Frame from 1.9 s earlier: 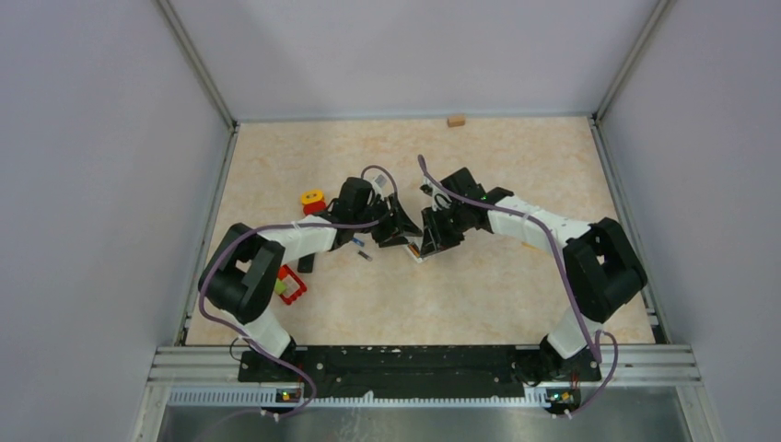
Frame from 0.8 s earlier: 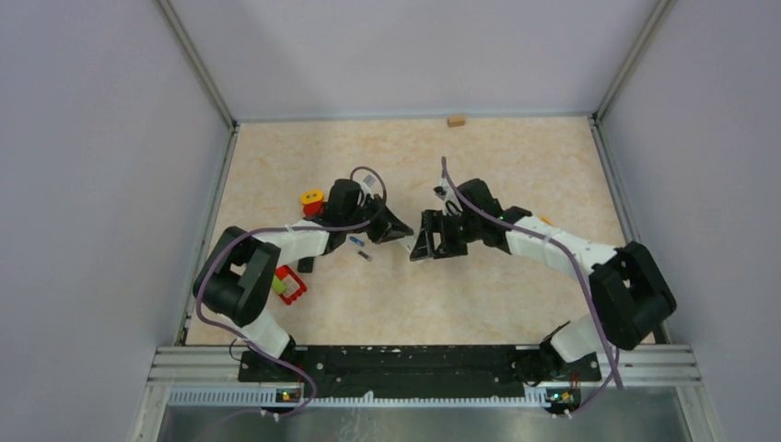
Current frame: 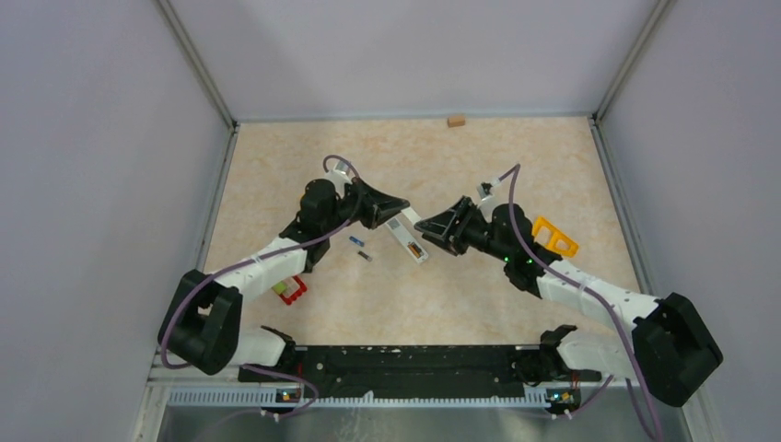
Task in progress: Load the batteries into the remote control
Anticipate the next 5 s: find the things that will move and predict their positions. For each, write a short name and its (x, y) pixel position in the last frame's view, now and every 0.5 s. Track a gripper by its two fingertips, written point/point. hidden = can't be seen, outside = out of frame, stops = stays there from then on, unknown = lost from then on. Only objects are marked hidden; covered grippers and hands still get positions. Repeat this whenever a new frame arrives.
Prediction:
white battery cover: (412, 217) (410, 216) (407, 215) (413, 232) (416, 245) stops
robot's left gripper: (408, 203)/(408, 203) (406, 201)/(406, 201) (405, 203)/(405, 203) (384, 226)/(400, 206) (376, 237)/(394, 226) (372, 239)/(390, 228) (372, 237)/(390, 226) (372, 238)/(389, 226) stops
robot's right gripper: (416, 225)/(422, 233) (409, 215)/(411, 221) (411, 217)/(411, 218) (420, 231)/(420, 231) (419, 246)/(419, 247) (416, 247)/(416, 248) (415, 246)/(415, 247) (416, 245)/(416, 246) (416, 246)/(416, 246) (417, 251)/(418, 253) (420, 248)/(423, 255)

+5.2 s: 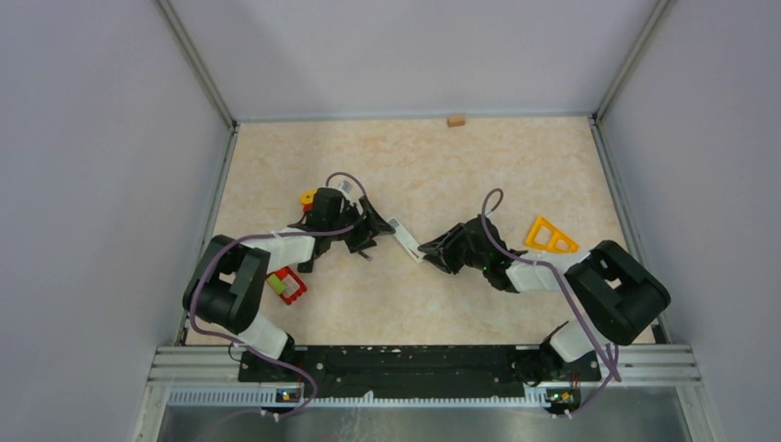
robot's left gripper: (377, 242)/(394, 230) (375, 243)/(394, 229) (370, 221)/(394, 209) (375, 218)/(396, 209) (380, 223)/(393, 218) (379, 223)/(389, 219) (379, 222)/(388, 219) stops
robot's right gripper: (420, 248)/(424, 255) (423, 256)/(428, 263) (418, 251)/(425, 260) (420, 255)/(423, 258) (419, 254)/(421, 257) (415, 254)/(418, 257) (411, 253)/(417, 258) (408, 252)/(417, 258) (403, 249)/(417, 258) (402, 246)/(419, 257) (401, 242)/(418, 254)

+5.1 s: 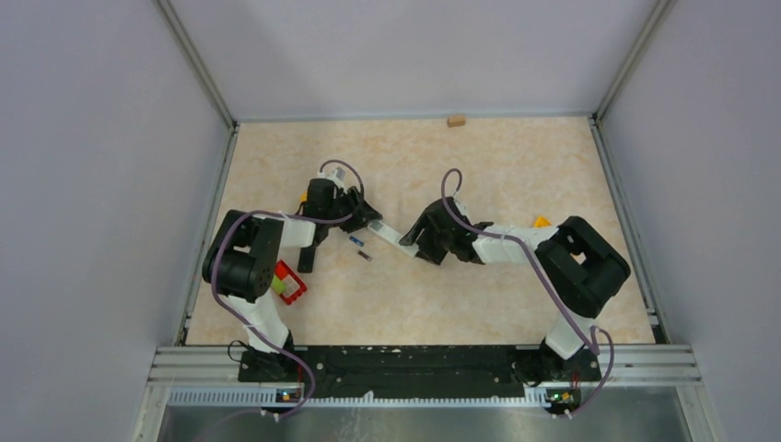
white remote control: (393, 238) (392, 237) (391, 236) (391, 235) (390, 234) (390, 234) (390, 234) (391, 234) (403, 233) (474, 224) (484, 226)
white battery cover: (406, 247) (405, 244) (405, 243) (404, 242) (404, 242) (404, 243) (404, 243) (404, 243) (413, 242) (475, 238) (484, 241)
robot's left gripper: (373, 224)/(382, 219) (370, 225)/(382, 219) (368, 229)/(381, 224) (370, 231)/(378, 227) (370, 228)/(377, 224) (368, 224)/(377, 220) (354, 217)/(379, 205) (327, 210)/(355, 195) (317, 220)/(345, 204) (301, 238)/(330, 221) (297, 250)/(321, 236)
robot's right gripper: (402, 242)/(417, 253) (407, 240)/(420, 252) (417, 246)/(423, 251) (415, 247)/(419, 249) (412, 245)/(416, 248) (413, 240)/(419, 242) (409, 234)/(433, 233) (389, 246)/(408, 233) (393, 241)/(402, 234) (469, 228)/(482, 228) (477, 232)/(496, 235)

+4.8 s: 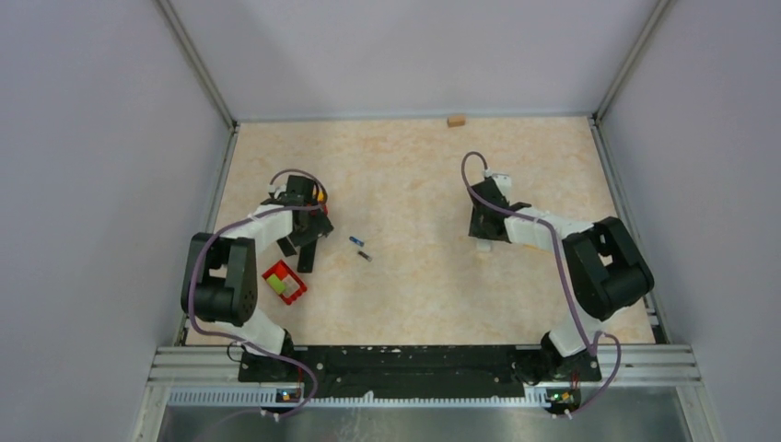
black remote control: (307, 245) (309, 248) (319, 251) (355, 251) (405, 263) (413, 268) (410, 269) (410, 280) (418, 272) (419, 267) (424, 260)
robot's left gripper: (297, 251)/(324, 235) (304, 247)/(315, 241) (312, 251)/(324, 245) (351, 245)/(363, 240) (410, 261)/(422, 264) (403, 259)/(425, 267) (405, 265)/(418, 272) (409, 278)/(417, 283) (418, 268)/(426, 275) (419, 262)/(427, 268) (408, 245)/(433, 265)
robot's right gripper: (478, 231)/(490, 232) (474, 230)/(503, 235) (479, 226)/(479, 226) (457, 239)/(458, 239) (460, 254)/(460, 254) (464, 257)/(464, 257) (465, 259)/(465, 259) (449, 256)/(467, 261) (434, 242)/(446, 249) (431, 251)/(434, 253) (438, 247)/(439, 248)

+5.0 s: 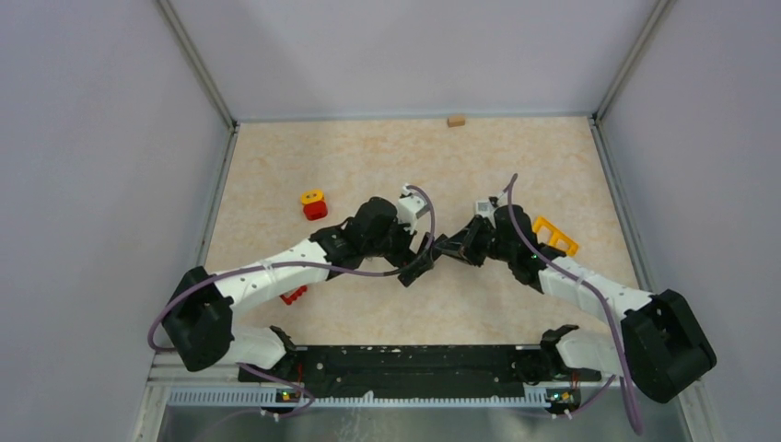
black remote control: (423, 260) (434, 251) (440, 241) (442, 235) (443, 230) (438, 235) (433, 242) (430, 243) (428, 238) (424, 221) (425, 196)
robot's left gripper: (408, 245)/(433, 265) (418, 239)/(434, 263) (415, 238)/(425, 253) (420, 244)/(423, 248) (424, 244)/(427, 248) (420, 252)/(421, 255) (421, 256)/(422, 259) (422, 260)/(422, 264) (418, 249)/(422, 276) (403, 212)/(418, 230) (417, 190)/(421, 195)
robot's right gripper: (438, 248)/(439, 249) (444, 240)/(445, 241) (445, 235)/(446, 237) (440, 227)/(444, 237) (444, 221)/(457, 232) (447, 230)/(457, 215) (433, 257)/(433, 247) (433, 255)/(433, 243) (432, 248)/(433, 246) (439, 211)/(440, 209) (439, 191)/(440, 192)

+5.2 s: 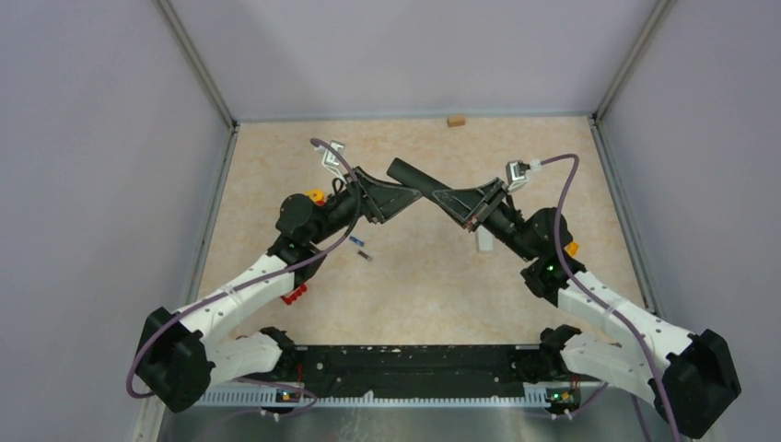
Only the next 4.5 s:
black remote control: (426, 186) (421, 188) (418, 192) (414, 194) (414, 196) (415, 199) (409, 194) (406, 200) stops
robot's right gripper: (433, 193)/(433, 194) (427, 197)/(427, 198) (429, 204)/(432, 209) (421, 205)/(424, 207) (425, 211)/(425, 211) (426, 207)/(427, 208) (423, 205)/(426, 212) (423, 214)/(426, 218) stops

